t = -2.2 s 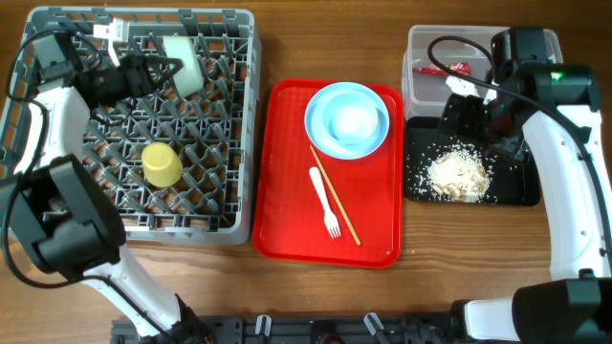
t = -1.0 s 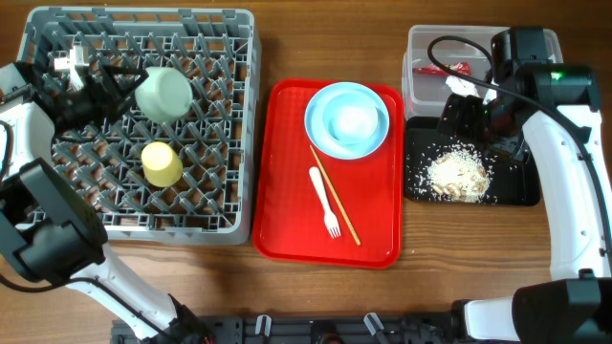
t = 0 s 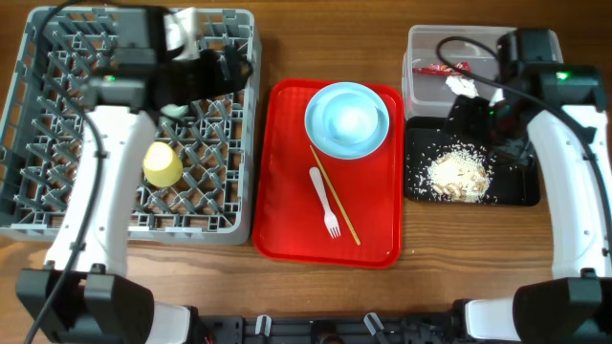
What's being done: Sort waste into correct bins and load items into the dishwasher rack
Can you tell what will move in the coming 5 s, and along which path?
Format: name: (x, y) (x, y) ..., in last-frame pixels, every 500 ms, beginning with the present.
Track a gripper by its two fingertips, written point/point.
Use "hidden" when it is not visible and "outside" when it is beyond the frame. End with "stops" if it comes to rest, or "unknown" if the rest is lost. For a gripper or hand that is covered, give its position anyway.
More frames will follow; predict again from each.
light blue bowl: (350, 118) (350, 118) (350, 118) (350, 118) (350, 118) (350, 118) (350, 118) (344, 109) (326, 82) (267, 34) (218, 36)
robot's left gripper: (210, 78)/(253, 67) (303, 62)/(349, 71) (320, 87)/(361, 101) (319, 89)/(360, 102) (335, 103)/(373, 118) (356, 128)/(379, 140) (357, 128)/(370, 135) (363, 134)/(365, 135) (364, 109)/(364, 109) (270, 27)/(270, 27) (223, 30)/(223, 30)
robot's right gripper: (451, 132)/(501, 155) (484, 132)/(530, 163) stops

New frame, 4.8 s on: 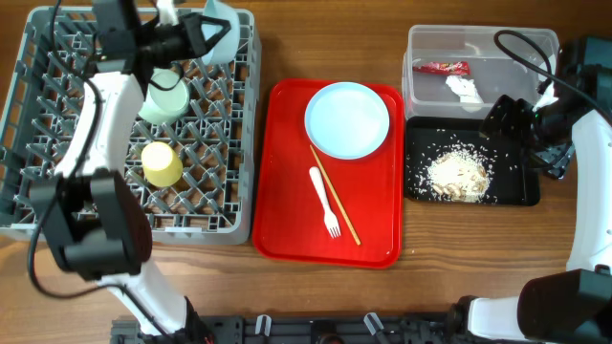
light blue bowl: (221, 32) (213, 40) (206, 49) (198, 58) (197, 61) hidden hidden (189, 64) stops
robot's left gripper: (230, 26)/(230, 26) (215, 35)/(215, 35) (198, 43)/(198, 42) (186, 52)/(188, 40) (170, 47)/(176, 27) (194, 64)/(218, 41) (280, 145)/(326, 140) (292, 191)/(333, 188) (297, 206)/(334, 206) (296, 210)/(328, 209) (313, 207)/(323, 207)

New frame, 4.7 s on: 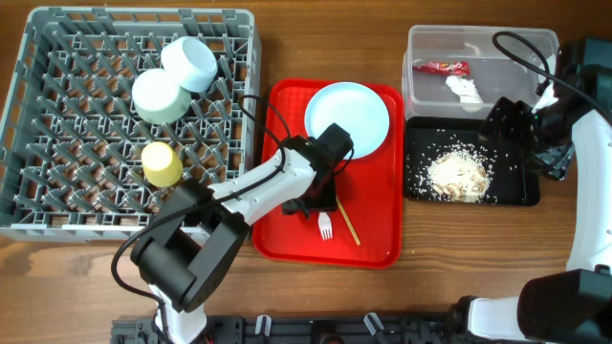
white plastic fork: (322, 204) (318, 204) (321, 203) (292, 181) (256, 154) (229, 134) (238, 139) hidden hidden (239, 140) (239, 140)
wooden chopstick: (335, 195) (335, 195) (336, 195) (337, 195) (337, 195) (337, 195) (337, 195) (337, 195) (335, 196) (333, 197) (323, 189)
robot's left gripper: (302, 209)/(325, 208) (314, 207)/(321, 207) (324, 204)/(324, 204) (324, 204)/(324, 204) (284, 159)/(284, 159) (231, 132)/(231, 132) (219, 128)/(241, 128) (264, 132)/(290, 132) (318, 185)/(342, 180) (321, 195)/(340, 191) (319, 200)/(323, 199)

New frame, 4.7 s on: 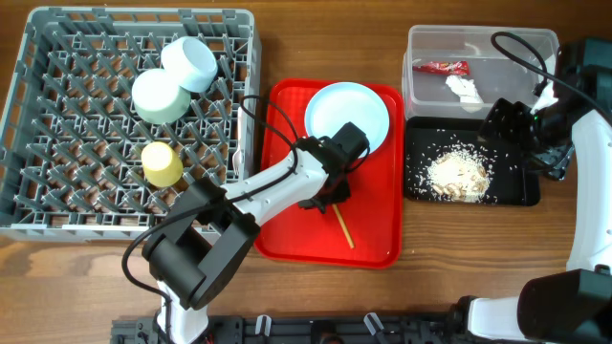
wooden chopstick: (332, 198) (317, 183) (303, 168) (251, 142) (227, 131) (230, 134) (229, 137) stops
light blue plate: (347, 120) (347, 120) (347, 120) (347, 120) (347, 120) (347, 120) (347, 120) (344, 122) (330, 127) (321, 129) (320, 94)
robot's left gripper: (316, 199)/(333, 196) (321, 199)/(321, 199) (315, 189)/(315, 189) (238, 118)/(238, 118) (228, 120)/(228, 120) (224, 122)/(242, 123) (272, 87)/(301, 96) (350, 133)/(370, 151) (350, 161)/(353, 163) (352, 158)/(352, 158) (355, 112)/(355, 112)

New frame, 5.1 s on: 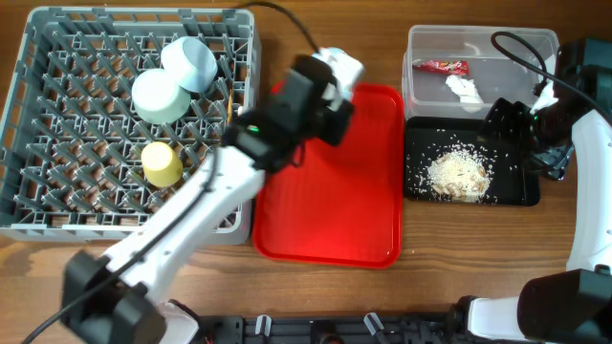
light blue plate: (319, 85) (285, 82) (250, 79) (240, 93) (239, 102) stops
robot's left gripper: (344, 100)/(344, 100) (269, 57)/(270, 57) (246, 59)/(246, 59) (228, 83)/(242, 75) (212, 88)/(243, 69) (164, 116)/(206, 94) (149, 147)/(195, 125) (158, 164)/(204, 143) (161, 185)/(213, 176) (159, 189)/(211, 179) (160, 196)/(211, 186)
robot's right gripper: (479, 137)/(526, 165) (479, 137)/(526, 165) (479, 137)/(526, 165) (479, 137)/(526, 165) (479, 135)/(526, 163) (438, 90)/(483, 105) (414, 98)/(460, 108) (414, 136)/(459, 147) (435, 166)/(485, 173) (433, 165)/(483, 173) (426, 166)/(474, 176)

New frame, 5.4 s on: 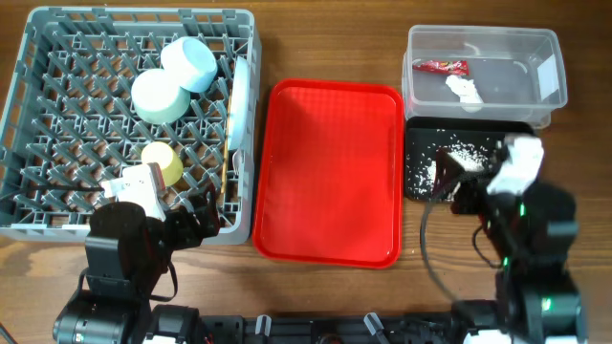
robot's left gripper: (160, 196)/(212, 186) (160, 196)/(212, 187) (160, 196)/(212, 187) (160, 196)/(212, 187) (160, 196)/(212, 187) (160, 197)/(212, 188) (157, 196)/(204, 186) (155, 175)/(204, 174) (168, 180)/(218, 185) stops
robot's right gripper: (439, 153)/(490, 156) (445, 175)/(499, 170) (435, 172)/(490, 164) (428, 179)/(481, 171) stops

